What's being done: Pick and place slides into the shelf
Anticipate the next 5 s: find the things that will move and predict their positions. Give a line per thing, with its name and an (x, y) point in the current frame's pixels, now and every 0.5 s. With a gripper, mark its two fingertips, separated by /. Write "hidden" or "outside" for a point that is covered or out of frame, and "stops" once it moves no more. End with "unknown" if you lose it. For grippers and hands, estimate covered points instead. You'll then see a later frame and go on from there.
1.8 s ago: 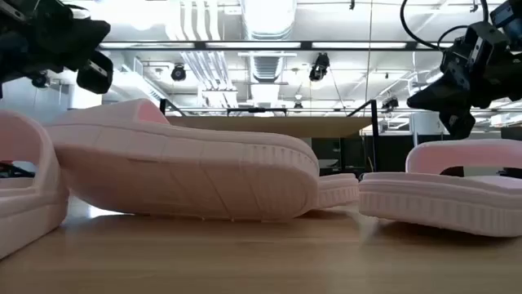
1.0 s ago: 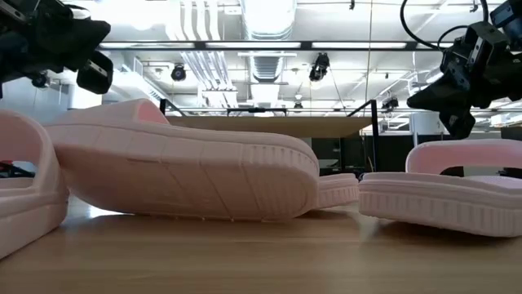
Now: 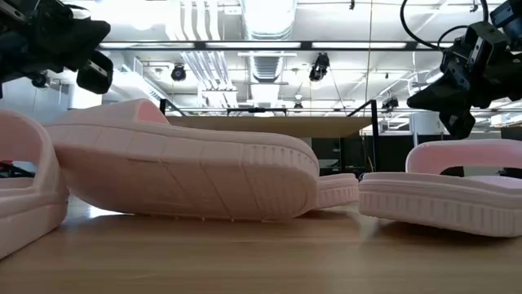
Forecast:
robot's left gripper: (104, 38)/(104, 38) (104, 38)/(104, 38) (104, 38)/(104, 38) (104, 38)/(104, 38) (104, 38)/(104, 38) (104, 38)/(104, 38) (103, 21)/(103, 21) (102, 4)/(102, 4) outside outside outside
robot's right gripper: (408, 105)/(408, 105) (408, 105)/(408, 105) (408, 105)/(408, 105) (408, 105)/(408, 105) (398, 80)/(398, 80) (397, 71)/(397, 71) outside outside outside outside outside

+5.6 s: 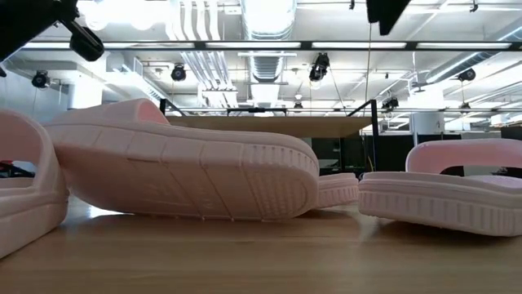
pink slide sandal: (451, 189) (451, 189) (451, 189) (448, 179) (446, 169) (373, 62) (331, 44) (310, 73) (299, 102) (296, 104) (295, 105)
robot's left gripper: outside outside outside outside outside outside outside (114, 8)/(114, 8) (118, 15)/(118, 15) stops
robot's right gripper: (374, 27)/(383, 37) (398, 76)/(406, 77) (467, 148)/(482, 134) (466, 178)/(477, 158) (446, 169)/(446, 168) (368, 64)/(368, 64) (324, 49)/(324, 49) (300, 76)/(300, 75) (293, 113)/(293, 113) (293, 112)/(294, 110) (299, 118)/(301, 112)

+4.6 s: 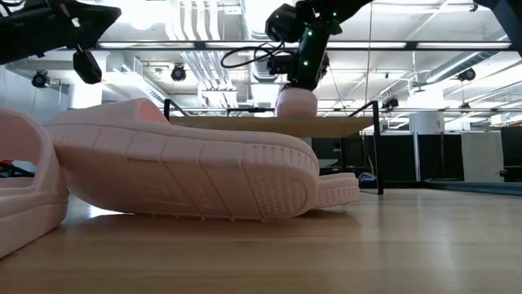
robot's left gripper: (120, 17)/(120, 17) (120, 17)/(120, 17) (119, 13)/(119, 13) (120, 11)/(120, 11) (126, 15)/(126, 15) (136, 52)/(136, 52) (131, 49)/(131, 49) (118, 25)/(118, 25) outside outside outside
robot's right gripper: (293, 115)/(295, 112) (300, 115)/(302, 109) (300, 89)/(305, 85) (298, 67)/(302, 75) (311, 84)/(313, 91) (315, 102)/(317, 108) (320, 110)/(322, 115) (284, 74)/(290, 86) (300, 49)/(303, 65) (322, 41)/(324, 51) (345, 46)/(346, 51)

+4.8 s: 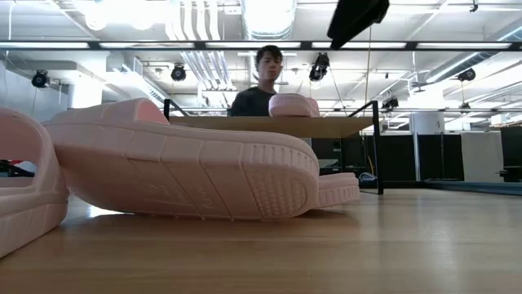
pink slide sandal: (29, 184) (29, 184) (32, 175) (36, 166) (42, 173) (46, 151) (51, 87) (113, 37) (194, 38) (222, 76) (245, 105)
pink slide sandal: (179, 164) (179, 164) (177, 164) (175, 164) (166, 166) (174, 165) (196, 161) (186, 167) (98, 192) stops
robot's left gripper: outside outside outside outside outside (11, 155)/(11, 156) outside outside (196, 37)/(196, 37) (234, 70)/(234, 70) (243, 103)/(243, 103)
robot's right gripper: (330, 40)/(333, 49) (357, 48)/(361, 50) (369, 73)/(373, 70) (371, 78)/(376, 74) (370, 77)/(376, 74) (371, 78)/(378, 76) (371, 63)/(378, 65) (374, 21)/(384, 32) (384, 16)/(395, 27) (383, 25)/(398, 32) (382, 35)/(400, 39)

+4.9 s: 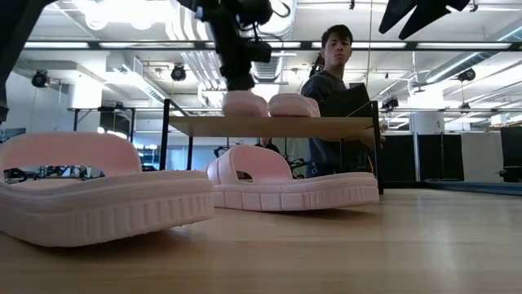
robot's left gripper: (244, 99)/(244, 99) (242, 101)/(244, 103) (237, 75)/(241, 80) (216, 67)/(217, 67) (216, 97)/(216, 97) (219, 112)/(220, 112) (225, 112)/(225, 112) (198, 71)/(198, 71) (158, 46)/(158, 46) (111, 59)/(109, 56) (50, 63)/(47, 57)
robot's right gripper: (381, 33)/(399, 39) (382, 35)/(400, 39) (386, 38)/(404, 43) (343, 67)/(348, 69) (325, 115)/(325, 115) (312, 117)/(312, 117) (312, 116)/(312, 116) (336, 100)/(336, 100) (351, 62)/(351, 62) (341, 59)/(337, 63) (304, 115)/(294, 111)

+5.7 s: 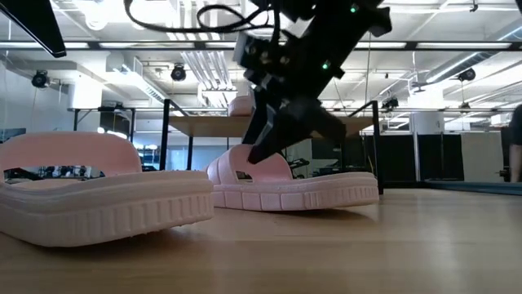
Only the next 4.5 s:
pink slide sandal: (286, 185) (292, 153) (360, 127) (366, 161) (364, 173) (365, 179) stops
robot's left gripper: (56, 61)/(55, 56) (63, 63)/(63, 58) (78, 70)/(79, 68) (84, 69)/(85, 69) (85, 71)/(87, 71) (86, 73)/(88, 73) (67, 94)/(69, 86) (63, 114)/(71, 109) (80, 112)/(94, 115) (66, 139)/(79, 155)
robot's right gripper: (250, 160)/(244, 148) (267, 149)/(267, 149) (348, 122)/(348, 121) (350, 154)/(350, 154) (353, 166)/(353, 165) (358, 158)/(358, 148) (370, 94)/(372, 92) (410, 101)/(411, 100) (440, 100)/(440, 98) (442, 99)/(442, 98)

